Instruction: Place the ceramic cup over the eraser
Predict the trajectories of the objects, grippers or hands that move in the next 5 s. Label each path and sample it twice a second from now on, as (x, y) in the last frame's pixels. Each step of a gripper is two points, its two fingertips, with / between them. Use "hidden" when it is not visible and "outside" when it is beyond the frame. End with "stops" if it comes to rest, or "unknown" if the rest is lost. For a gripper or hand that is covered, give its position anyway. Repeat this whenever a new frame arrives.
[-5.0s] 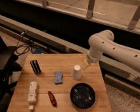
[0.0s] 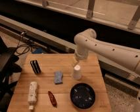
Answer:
robot's right gripper: (72, 67)/(83, 61) (70, 68)/(80, 62) (69, 68)/(80, 62) (69, 68)/(80, 62) (69, 68)/(80, 62) (70, 70)/(81, 66) (70, 72)/(81, 68) (70, 72)/(81, 67) (70, 71)/(81, 67) (72, 71)/(79, 69) (76, 70)/(76, 70)

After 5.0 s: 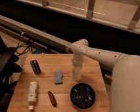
white cup: (77, 73) (72, 70) (67, 67) (63, 64) (58, 61) (53, 58) (48, 55) (43, 52) (39, 49) (34, 50) (34, 52)
robot's right gripper: (76, 70)/(76, 70) (75, 63)/(76, 63) (75, 54)/(75, 54) (67, 52)/(67, 52) (60, 50)/(61, 50) (52, 49)/(53, 48) (46, 48)/(46, 47) (41, 46)/(42, 46) (37, 47)/(38, 47) (33, 49)/(33, 48) (33, 51)/(34, 50)

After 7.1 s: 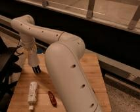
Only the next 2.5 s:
white cup: (33, 59) (34, 59) (35, 59) (34, 60) (34, 64) (35, 68)
robot's right gripper: (32, 56)/(33, 55) (33, 56)/(34, 55) (33, 56)/(34, 55) (29, 61)/(36, 55) (28, 62)/(37, 55) (27, 61)/(35, 53)

